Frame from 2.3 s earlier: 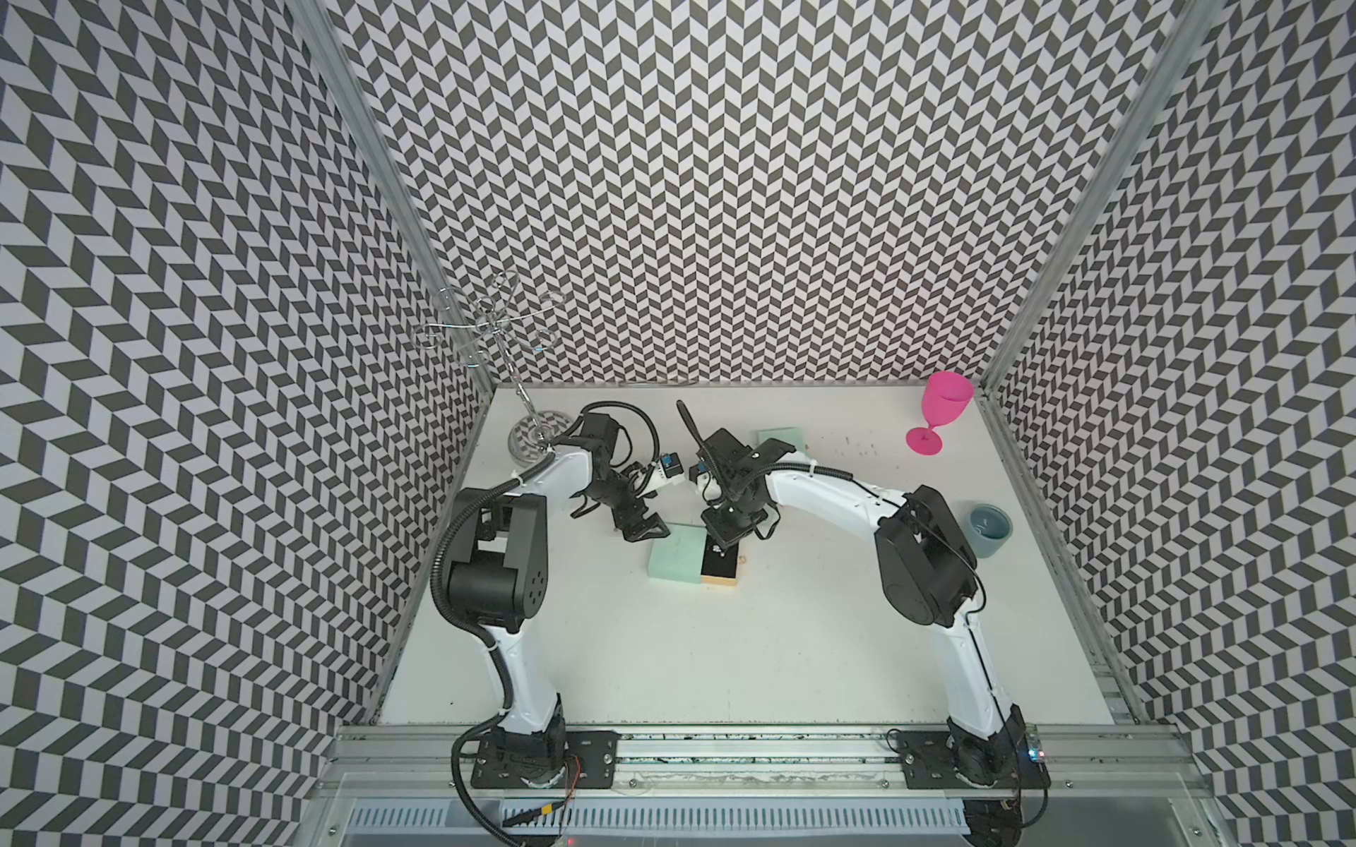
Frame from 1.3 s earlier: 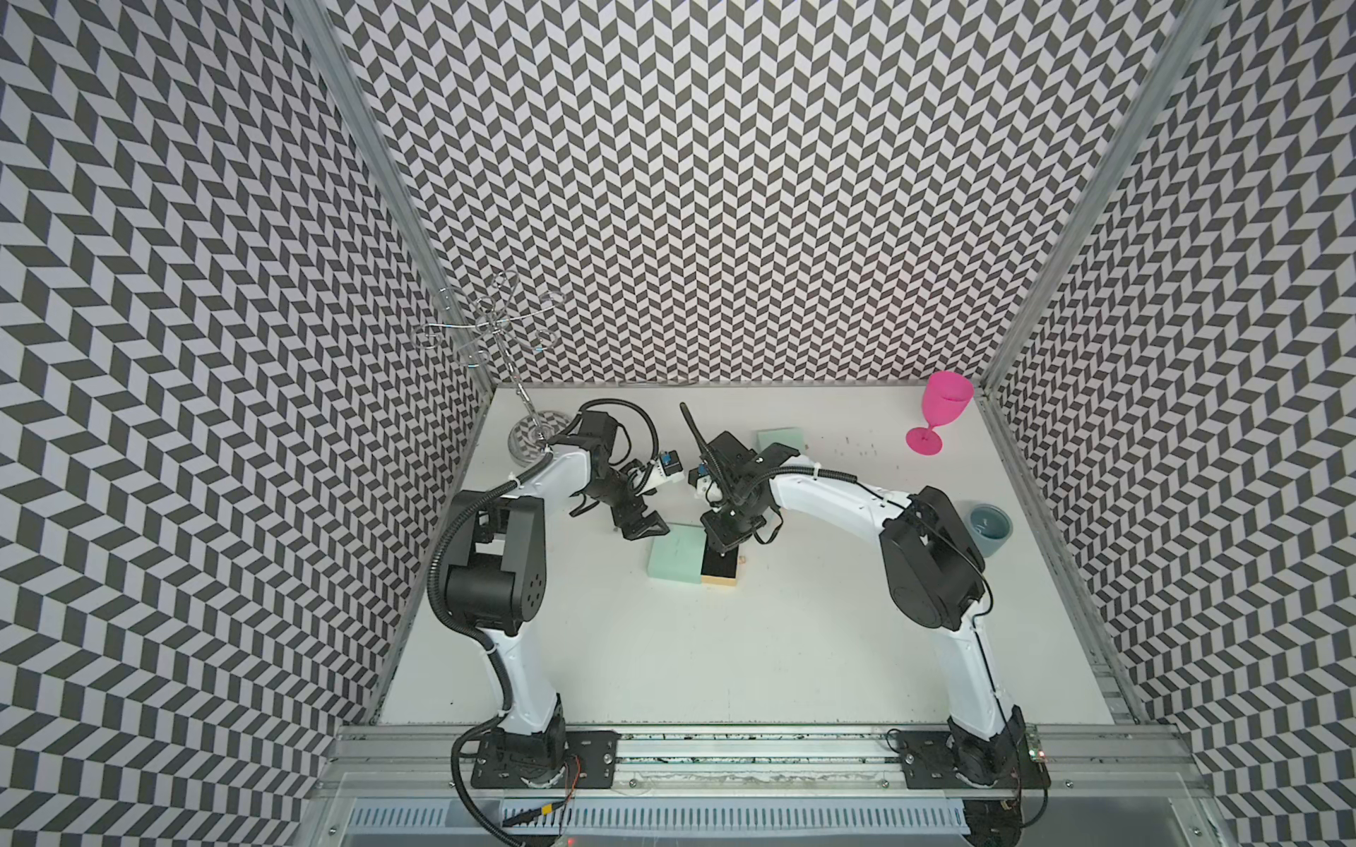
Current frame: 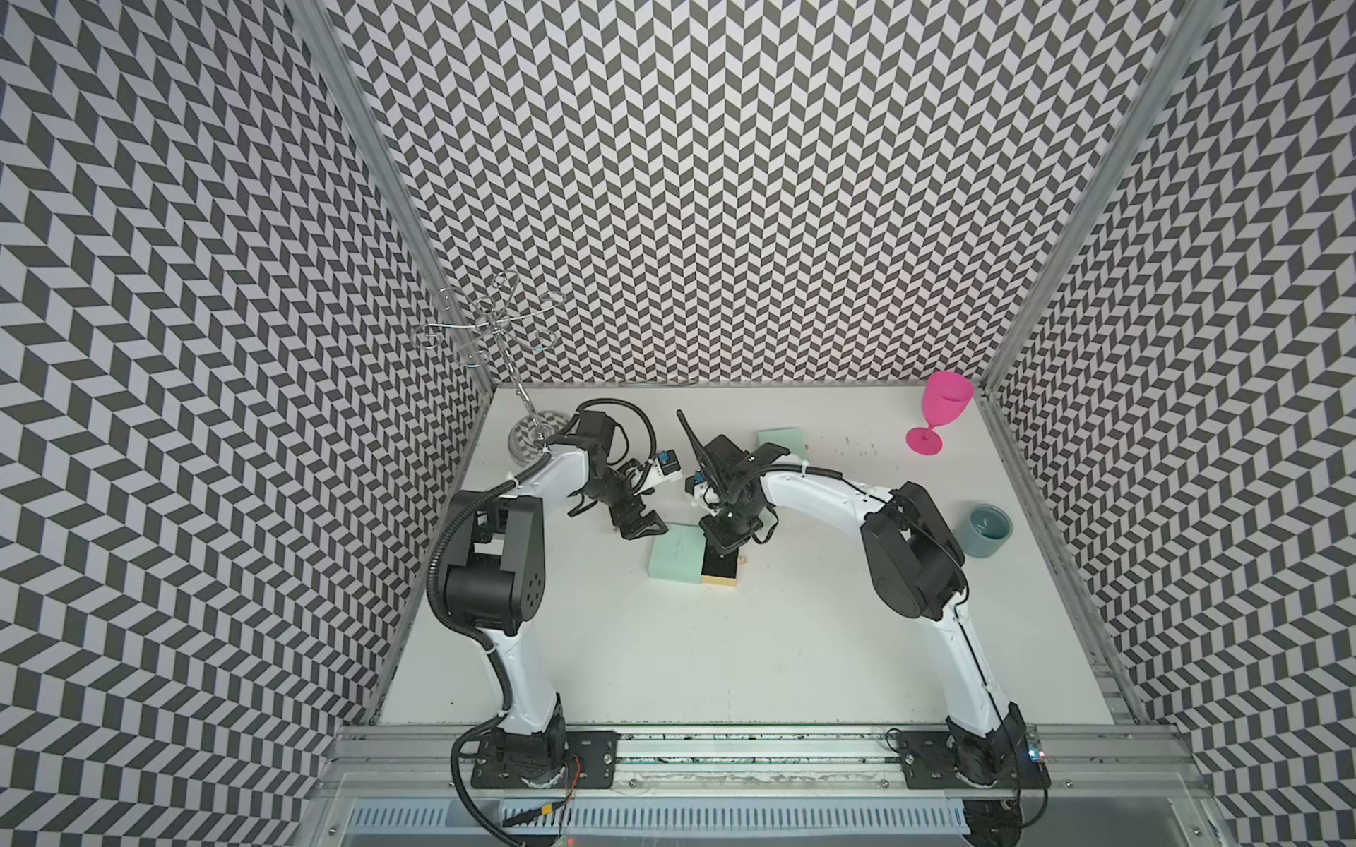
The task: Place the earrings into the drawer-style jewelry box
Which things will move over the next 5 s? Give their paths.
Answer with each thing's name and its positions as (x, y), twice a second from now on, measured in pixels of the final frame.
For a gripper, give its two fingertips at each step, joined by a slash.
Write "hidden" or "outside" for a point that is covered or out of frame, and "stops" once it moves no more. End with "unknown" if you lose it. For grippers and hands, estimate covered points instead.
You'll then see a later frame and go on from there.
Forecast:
left gripper: (665, 534)/(670, 529) (663, 534)/(667, 529) (663, 531)/(667, 527) (672, 468)/(676, 464) (672, 464)/(676, 460) (673, 469)/(678, 465) stops
right gripper: (716, 553)/(722, 553) (718, 538)/(725, 538) (737, 546)/(744, 546) (854, 428)/(860, 430) (880, 483)/(887, 485) (906, 498)/(914, 502) (916, 511)/(925, 514) (925, 520)/(933, 523) (917, 525)/(926, 529) (899, 531)/(909, 534) (880, 537)/(892, 540)

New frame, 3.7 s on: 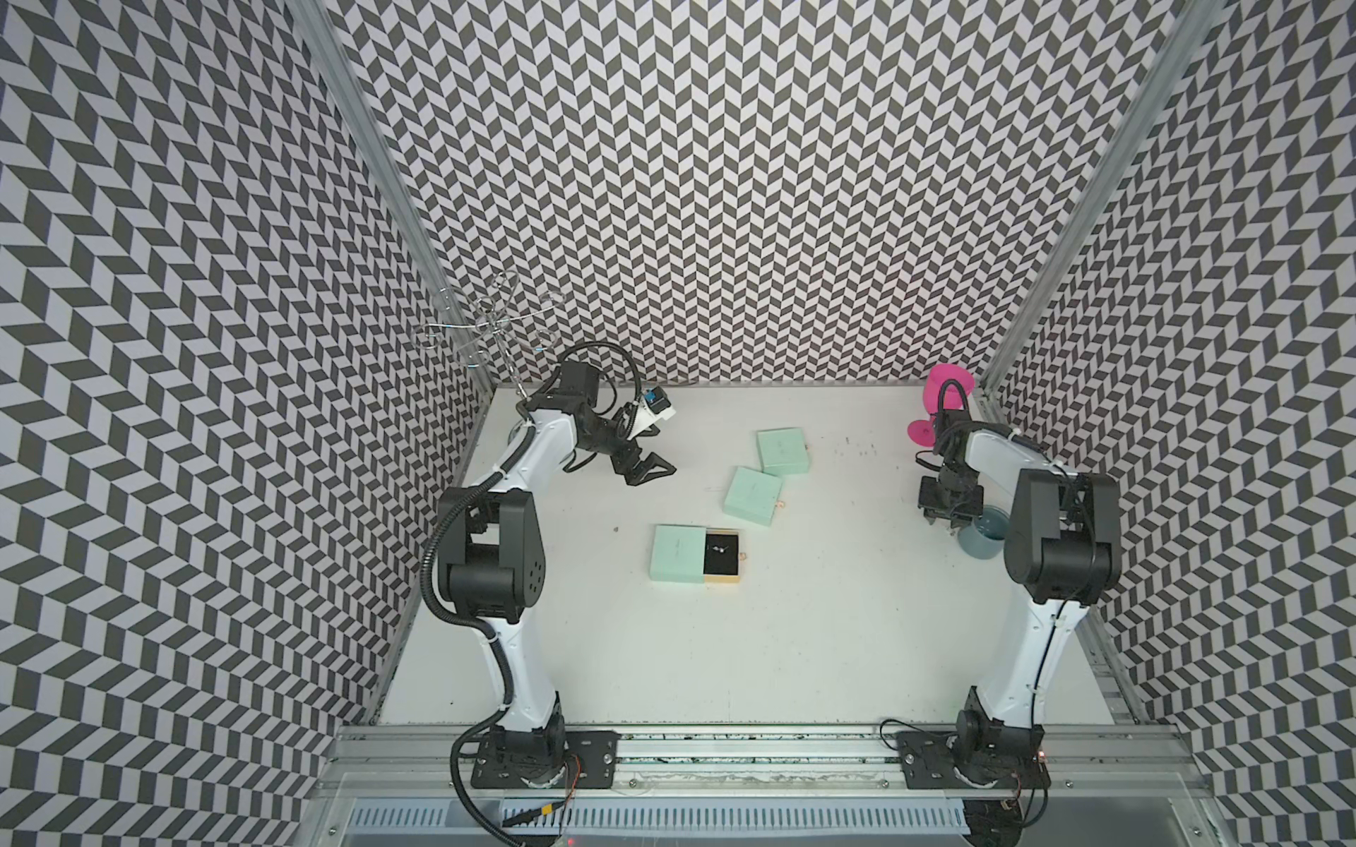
small silver earring: (920, 542) (920, 542) (920, 542) (920, 542) (920, 542) (920, 542) (917, 544) (914, 547) (907, 536) (840, 520) (769, 528)
left gripper: (674, 472)/(678, 468) (672, 474)/(677, 470) (671, 476)/(675, 472) (670, 479)/(674, 474) (670, 484)/(674, 479) (668, 485)/(672, 481) (667, 485)/(672, 481) (667, 485)/(672, 481) (667, 485)/(672, 481) (665, 493)/(670, 488) (663, 504)/(667, 500)
right gripper: (928, 521)/(936, 525) (910, 527)/(920, 531) (891, 534)/(903, 536) (873, 540)/(886, 542) (910, 540)/(923, 543) (914, 542)/(925, 544) (912, 544)/(921, 546) (910, 547)/(917, 549) (903, 535)/(909, 537) (836, 518)/(842, 520) (765, 528)/(771, 528)

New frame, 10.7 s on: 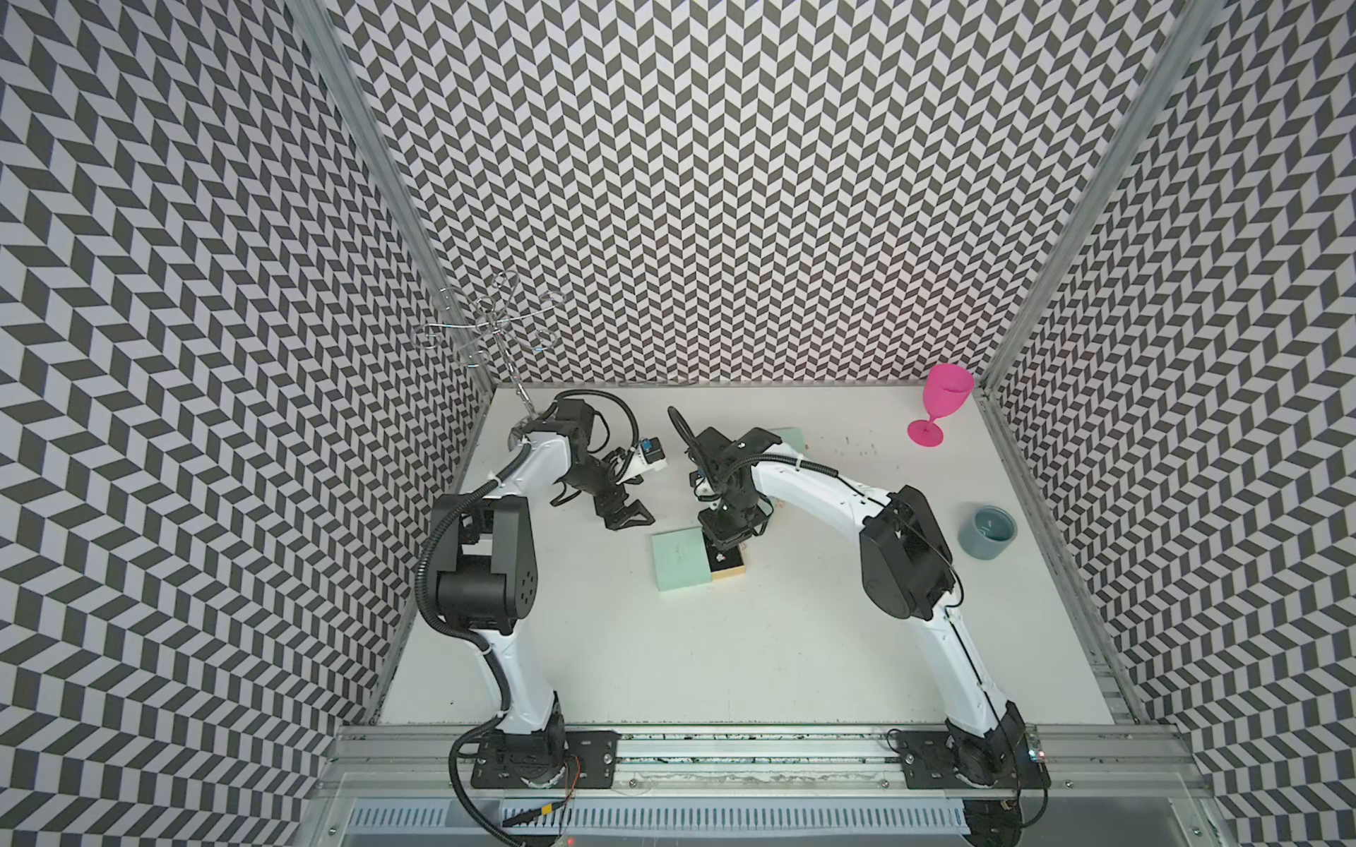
left gripper: (650, 523)/(655, 519) (650, 523)/(655, 519) (650, 525)/(655, 521) (650, 525)/(655, 521) (653, 525)/(657, 521) (630, 510)/(634, 506) (621, 499)/(625, 495) (622, 502)/(626, 497) (625, 515)/(629, 510) (634, 548)/(638, 544) (642, 569)/(646, 565)
right gripper: (716, 551)/(722, 551) (718, 555)/(725, 555) (718, 557)/(725, 557) (718, 559)/(725, 559) (716, 563)/(722, 563) (715, 568)/(721, 568) (716, 563)/(723, 562) (721, 550)/(727, 549) (727, 536)/(733, 536) (740, 527)/(747, 527) (743, 527)/(750, 527)

